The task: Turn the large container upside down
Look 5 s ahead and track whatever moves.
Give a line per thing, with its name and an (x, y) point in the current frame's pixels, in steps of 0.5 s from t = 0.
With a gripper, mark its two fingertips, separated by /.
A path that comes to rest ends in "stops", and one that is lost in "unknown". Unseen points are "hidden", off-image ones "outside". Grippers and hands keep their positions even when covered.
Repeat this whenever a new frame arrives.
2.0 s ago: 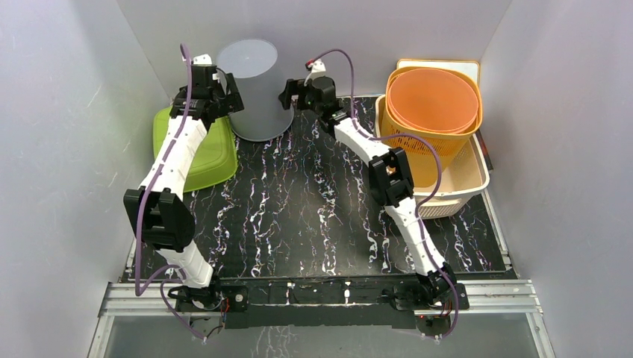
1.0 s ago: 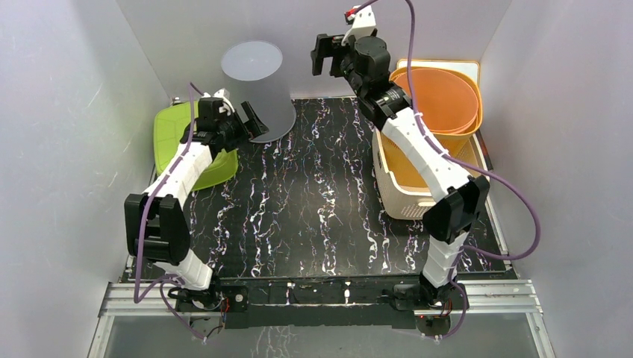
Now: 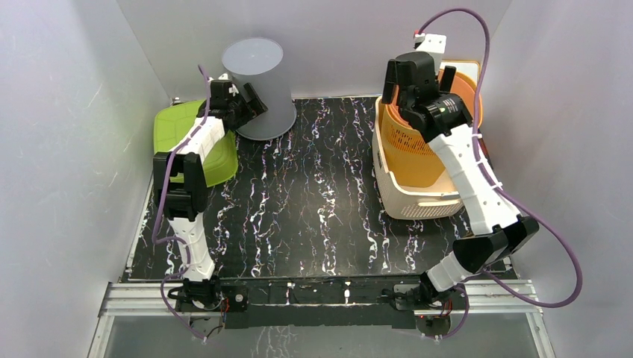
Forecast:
peach capybara bucket: (428, 121) (428, 121) (428, 121) (428, 121) (428, 121) (428, 121) (429, 121) (438, 117) (454, 94) (501, 54) (406, 42)
robot's left gripper: (246, 121)/(266, 108) (240, 129)/(262, 117) (236, 134)/(259, 124) (233, 137)/(257, 126) (232, 141)/(256, 130) (229, 141)/(253, 129) (229, 145)/(252, 134) (228, 146)/(251, 134) (228, 146)/(251, 134) (226, 137)/(248, 124) (205, 111)/(227, 95)
robot's right gripper: (397, 90)/(432, 95) (399, 100)/(430, 106) (389, 111)/(419, 115) (389, 112)/(418, 116) (392, 107)/(423, 111) (392, 110)/(421, 114) (394, 108)/(404, 110) (395, 102)/(397, 102) (425, 59)/(427, 60) (487, 13)/(489, 14) outside

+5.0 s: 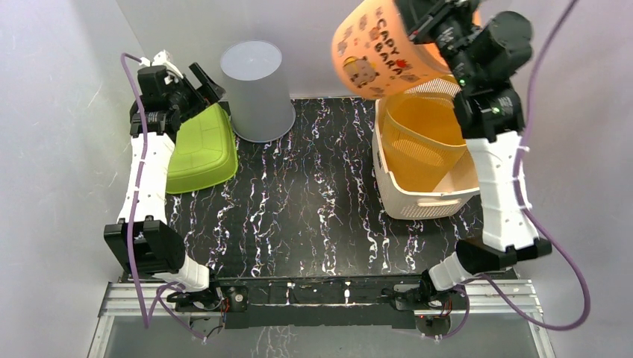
peach capybara bucket: (398, 42) (323, 124) (273, 175) (250, 198) (259, 201) (278, 189) (284, 194) (273, 211) (267, 218) (257, 217) (242, 209)
robot's left gripper: (201, 106)/(225, 90) (187, 106)/(213, 90) (179, 95)/(207, 79) (178, 94)/(206, 78) (178, 97)/(206, 82) (179, 102)/(208, 87) (183, 106)/(210, 92) (184, 108)/(211, 94) (185, 111)/(212, 97) (191, 114)/(218, 101) (192, 113)/(219, 101)
robot's right gripper: outside (274, 89)/(275, 89) (267, 143)/(268, 143) (241, 163)/(242, 164) (277, 155)/(277, 155) (301, 143)/(301, 144) (301, 142)/(301, 145) (291, 160)/(295, 161) (289, 167)/(293, 165) (286, 161)/(291, 156) (263, 189)/(267, 184)

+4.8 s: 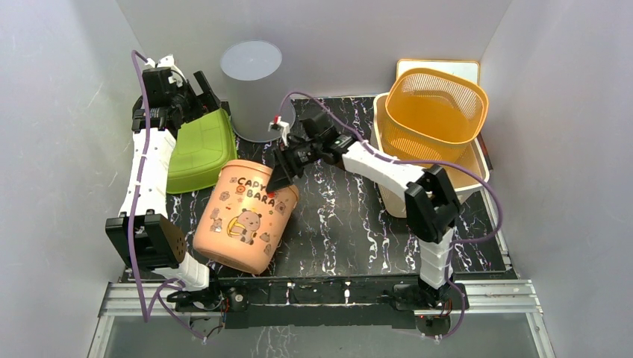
peach capybara bucket: (245, 216) (234, 195) (234, 186) (217, 205) (238, 179) (254, 165) (253, 154) (259, 159) (262, 162) (226, 188) (179, 211)
robot's left gripper: (192, 113)/(219, 101) (192, 113)/(219, 101) (188, 111)/(216, 99) (184, 106)/(213, 94) (184, 106)/(213, 95) (185, 107)/(214, 95) (185, 108)/(214, 97) (187, 110)/(216, 99) (195, 104)/(223, 92) (219, 80)/(247, 70) (216, 78)/(244, 68)
robot's right gripper: (266, 189)/(271, 183) (261, 187)/(261, 186) (260, 167)/(260, 167) (244, 179)/(243, 180) (274, 160)/(274, 162) (300, 157)/(299, 162) (296, 156)/(298, 160) (303, 152)/(311, 155) (299, 139)/(309, 137) (270, 179)/(279, 174) (220, 203)/(228, 198)

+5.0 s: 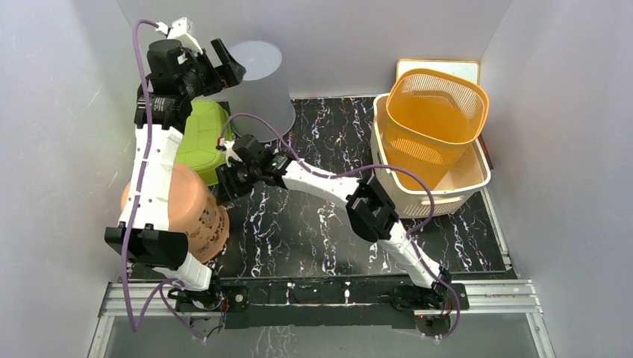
yellow mesh basket: (432, 129) (432, 129) (432, 129) (432, 129) (432, 129) (438, 134) (448, 109) (430, 64) (308, 104) (273, 158) (270, 163)
robot's left gripper: (216, 79)/(245, 69) (217, 86)/(246, 76) (218, 92)/(246, 83) (219, 100)/(247, 90) (220, 105)/(247, 95) (221, 109)/(248, 100) (220, 112)/(248, 103) (200, 96)/(231, 85) (169, 79)/(202, 62) (158, 72)/(193, 55) (157, 71)/(193, 55)
robot's right gripper: (218, 203)/(226, 199) (224, 181)/(237, 175) (329, 92)/(356, 90) (362, 105)/(392, 102) (383, 120)/(410, 119) (387, 118)/(390, 118) (395, 84)/(397, 84) (404, 32)/(407, 32) (289, 87)/(291, 86) (272, 140)/(273, 140) (314, 142)/(315, 142)

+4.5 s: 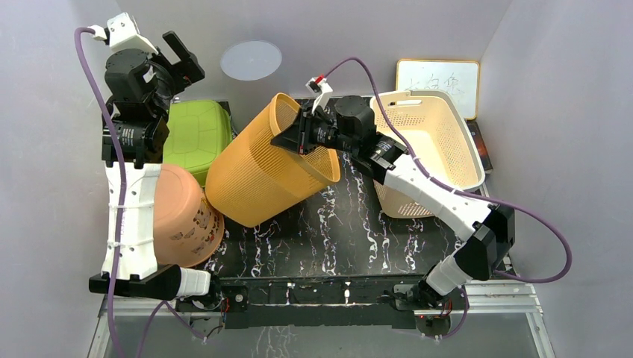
peach capybara bucket: (170, 215) (170, 215) (170, 215) (168, 216) (162, 220) (156, 223) (156, 223) (156, 223) (156, 223) (156, 223) (149, 225)
yellow mesh basket: (271, 162) (270, 163) (268, 163) (270, 163) (284, 153) (292, 146) (272, 155) (256, 175) (276, 160) (275, 158) (256, 159)
robot's left gripper: (158, 71)/(193, 55) (157, 71)/(194, 55) (169, 71)/(205, 57) (177, 63)/(213, 51) (186, 58)/(222, 48) (186, 58)/(223, 49) (187, 58)/(225, 49) (191, 58)/(228, 50) stops
robot's right gripper: (272, 140)/(273, 139) (314, 142)/(315, 143) (302, 143)/(302, 143) (295, 138)/(294, 139) (318, 136)/(318, 136) (333, 118)/(334, 118) (298, 134)/(299, 135) (297, 170)/(298, 170) (317, 162)/(318, 162) (309, 153)/(312, 157) (285, 147)/(285, 149)

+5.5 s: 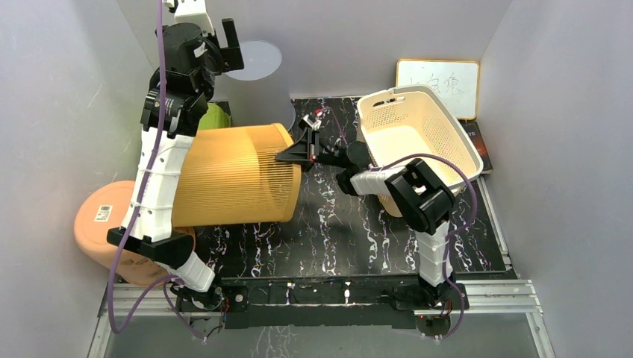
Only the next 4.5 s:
yellow mesh basket: (236, 175) (258, 167) (281, 160) (278, 159) (277, 153) (286, 140) (300, 135) (305, 139) (287, 142) (247, 154)
cream perforated basket: (419, 150) (426, 149) (441, 143) (438, 141) (437, 140) (440, 136) (442, 135) (437, 137) (430, 146) (429, 146)
robot's left gripper: (192, 49)/(232, 44) (194, 49)/(236, 45) (198, 50)/(239, 47) (213, 55)/(251, 54) (214, 55)/(253, 55) stops
robot's right gripper: (275, 156)/(274, 158) (306, 152)/(305, 154) (330, 154)/(329, 157) (324, 150)/(325, 152) (324, 145)/(327, 147) (341, 137)/(346, 139) (352, 169)/(358, 170) (346, 169)/(353, 170) (328, 161)/(335, 161) (289, 185)/(296, 184)

